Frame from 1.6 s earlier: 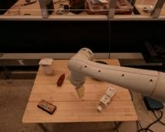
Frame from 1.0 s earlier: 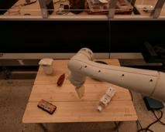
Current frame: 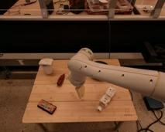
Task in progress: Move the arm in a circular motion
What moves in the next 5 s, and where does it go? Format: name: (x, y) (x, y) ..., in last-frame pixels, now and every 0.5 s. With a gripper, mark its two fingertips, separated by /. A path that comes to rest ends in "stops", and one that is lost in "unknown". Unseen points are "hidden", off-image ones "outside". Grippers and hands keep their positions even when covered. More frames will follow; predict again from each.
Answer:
robot's right gripper: (80, 95)/(68, 80) (80, 95)/(68, 80) (78, 94)/(66, 79) (77, 80)/(66, 69) (91, 70)/(81, 58) (110, 86)/(103, 71) (105, 107)/(96, 88) (76, 113)/(62, 98) (65, 96)/(51, 86) (89, 72)/(77, 61) (108, 75)/(99, 62)

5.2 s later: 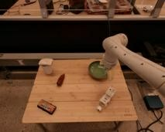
robot's right gripper: (110, 79)/(101, 65) (103, 92)/(94, 76) (87, 100)/(76, 84) (67, 95)/(54, 83) (81, 74)/(70, 62) (103, 77)/(95, 63) (109, 98)/(102, 80) (92, 113)/(84, 93) (75, 108)/(65, 91) (75, 82)/(64, 70) (86, 69)/(78, 57)

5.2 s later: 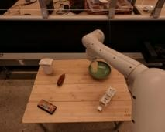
robot's right gripper: (94, 71)/(88, 57) (104, 78)/(103, 63) (104, 100)/(104, 82) (88, 106)/(86, 87) (70, 98)/(66, 82) (74, 82)/(71, 67) (93, 77)/(92, 63) (109, 88)/(109, 72) (98, 112)/(96, 92) (78, 116)/(73, 97) (64, 93)/(56, 79)

